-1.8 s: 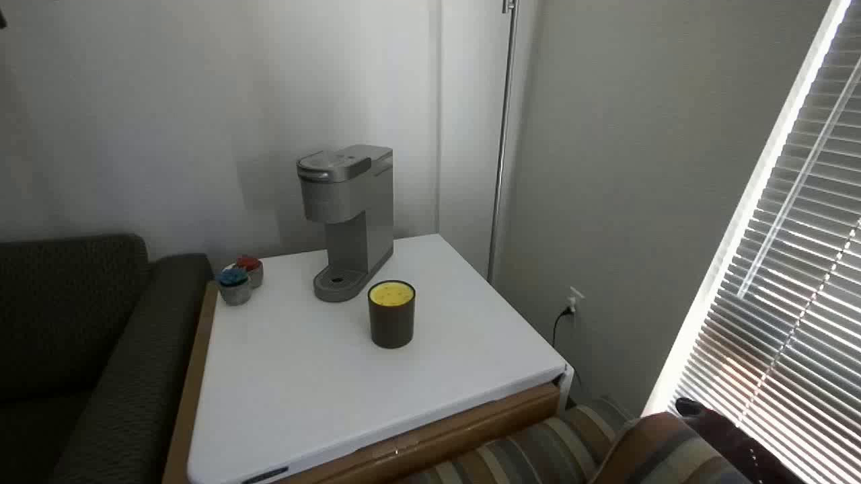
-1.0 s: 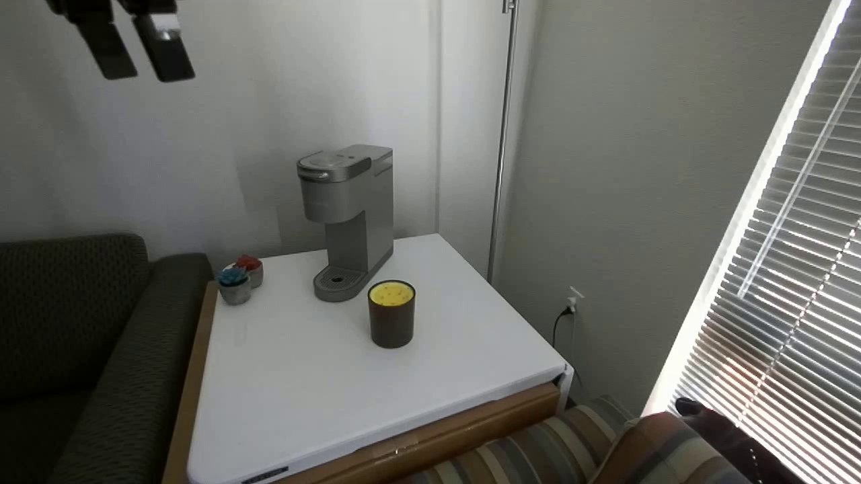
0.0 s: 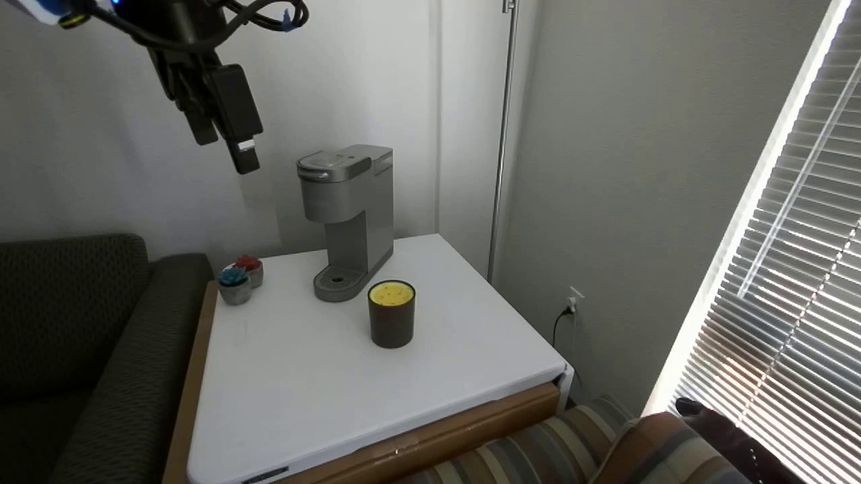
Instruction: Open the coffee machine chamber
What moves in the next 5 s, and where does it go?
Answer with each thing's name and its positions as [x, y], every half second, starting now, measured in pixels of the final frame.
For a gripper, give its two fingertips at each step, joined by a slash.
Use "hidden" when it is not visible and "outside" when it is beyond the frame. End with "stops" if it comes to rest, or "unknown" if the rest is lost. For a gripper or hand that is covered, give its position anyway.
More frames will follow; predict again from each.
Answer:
gripper: [252, 168]/[212, 144] [287, 186]/[260, 159] [301, 195]/[278, 170] [302, 220]/[304, 194] [268, 213]/[282, 186] [280, 205]/[288, 185] [296, 198]/[297, 193] [310, 194]/[310, 194] [311, 197]/[311, 197] [316, 181]/[316, 181] [316, 157]/[316, 157]

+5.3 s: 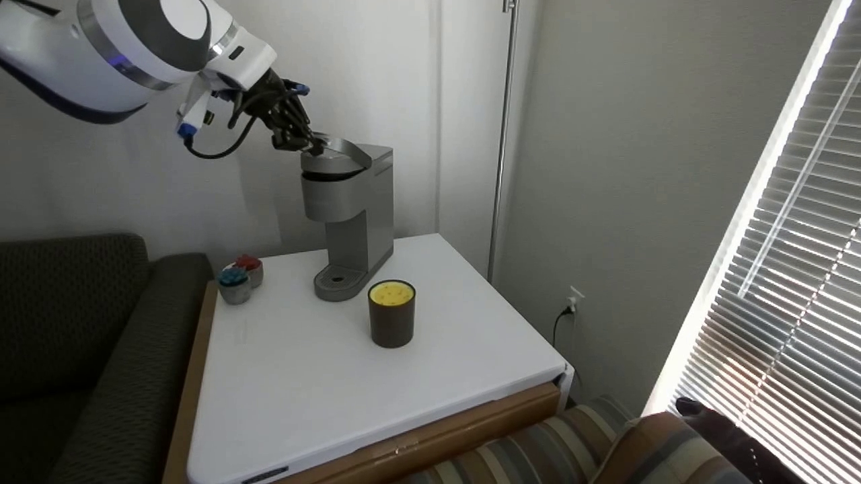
grey coffee machine: [348, 212] [348, 210] [348, 208] [351, 206] [352, 204] [353, 200] stops
gripper: [317, 151]/[317, 151] [320, 136]/[320, 135] [323, 125]/[323, 125] [327, 128]/[327, 128] [338, 111]/[338, 111] [344, 104]/[344, 103] [347, 100]/[347, 99] [337, 81]/[337, 81] [323, 64]/[323, 64] [261, 32]/[260, 32] [265, 44]/[252, 39]

